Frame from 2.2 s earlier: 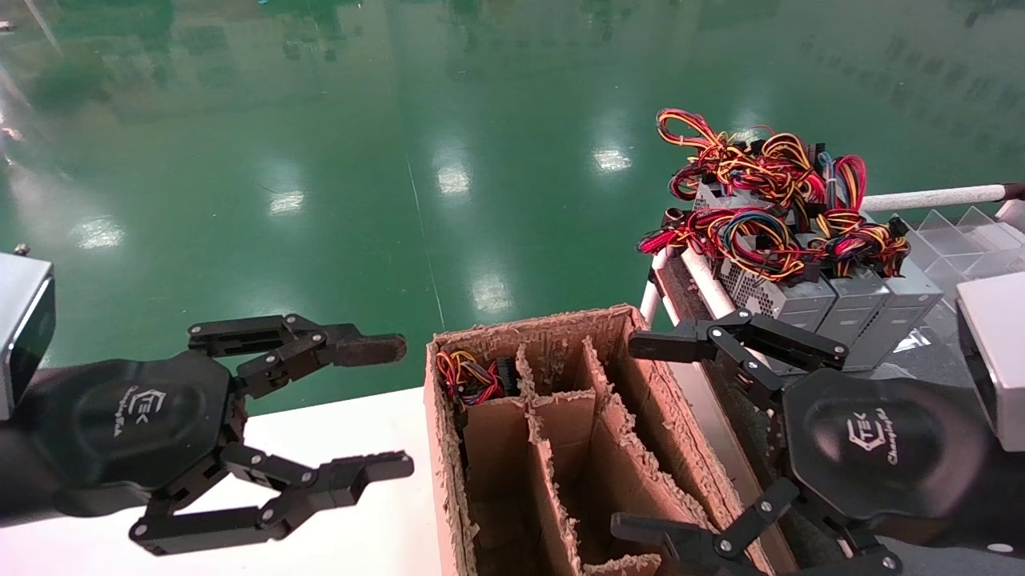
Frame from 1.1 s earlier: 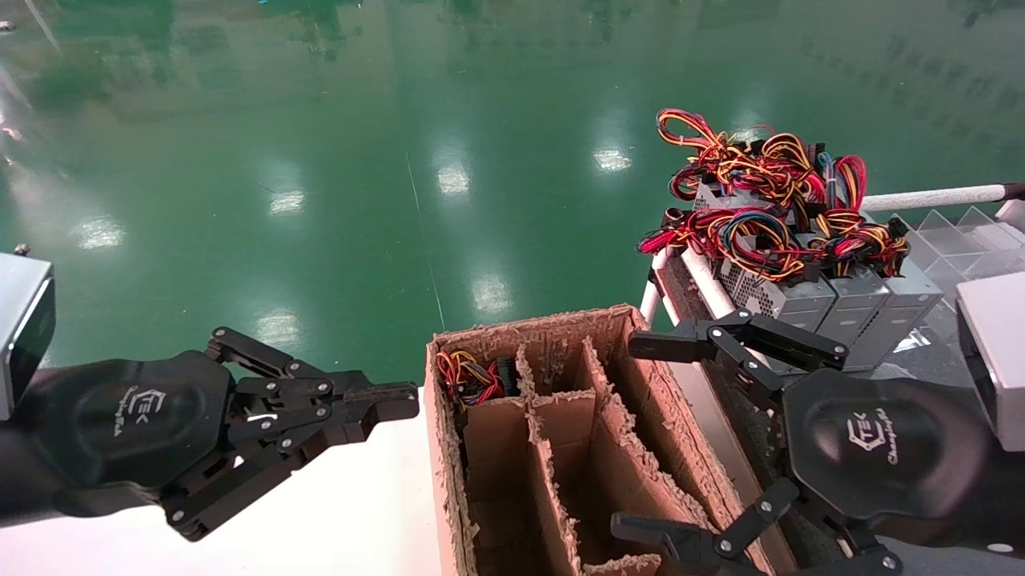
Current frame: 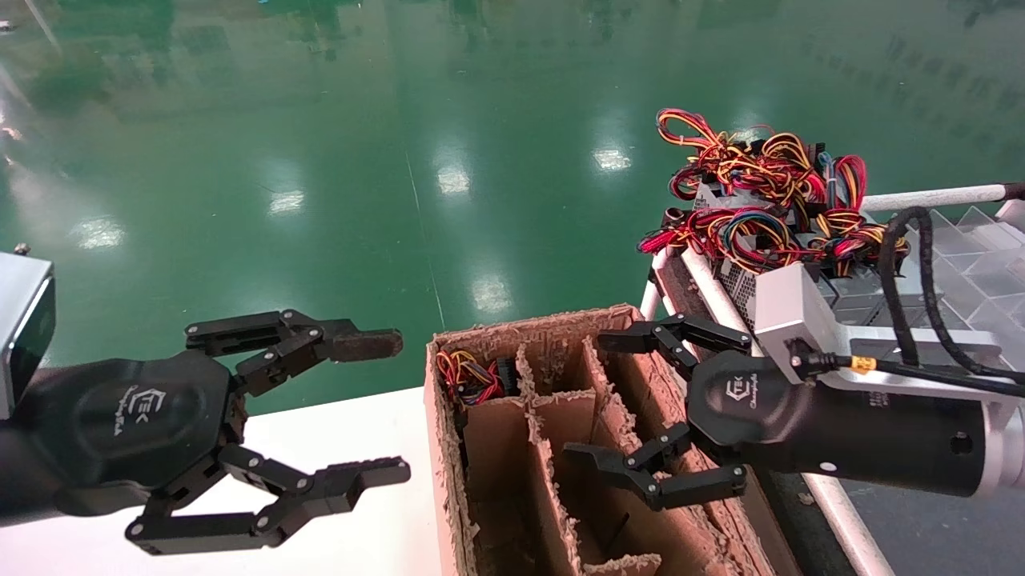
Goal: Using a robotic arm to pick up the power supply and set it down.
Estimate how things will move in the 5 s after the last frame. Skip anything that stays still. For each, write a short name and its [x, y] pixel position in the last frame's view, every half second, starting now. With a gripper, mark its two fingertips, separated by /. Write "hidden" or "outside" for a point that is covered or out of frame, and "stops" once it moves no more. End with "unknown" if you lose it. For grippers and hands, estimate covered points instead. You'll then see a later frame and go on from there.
gray power supply with colored cables: [481, 394] [481, 394] [481, 394] [480, 393] [479, 391] [506, 374] [572, 331] [639, 289] [719, 265] [822, 283] [888, 309]
robot's left gripper: [409, 453]/[409, 354] [392, 487]/[393, 333] [385, 497]/[388, 327] stops
robot's right gripper: [565, 444]/[591, 360] [476, 436]/[510, 371] [431, 421]/[472, 366] [440, 402]/[475, 364] [449, 382]/[466, 365] [459, 347]/[466, 340] [506, 253]/[513, 248] [620, 155]/[627, 149] [766, 133]/[770, 128] [904, 151]/[909, 146] [988, 179]/[993, 175]

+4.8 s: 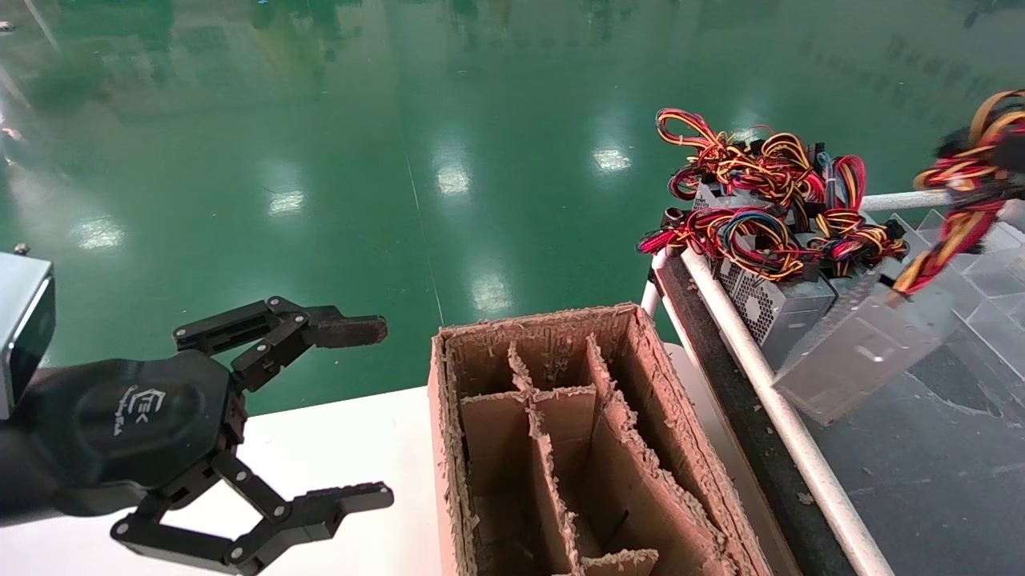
gray power supply with colored cables: [887, 306] [889, 314] [838, 318] [833, 336] stops
robot's right gripper: [977, 165]/[982, 160] [941, 196]/[947, 192] [876, 193]/[882, 189] [864, 195]/[872, 190] [869, 172]/[892, 158] [813, 200]/[847, 164] [747, 260]/[779, 199] [678, 361]/[700, 270] [619, 522]/[628, 378] [613, 544]/[621, 391] [617, 530]/[625, 383]

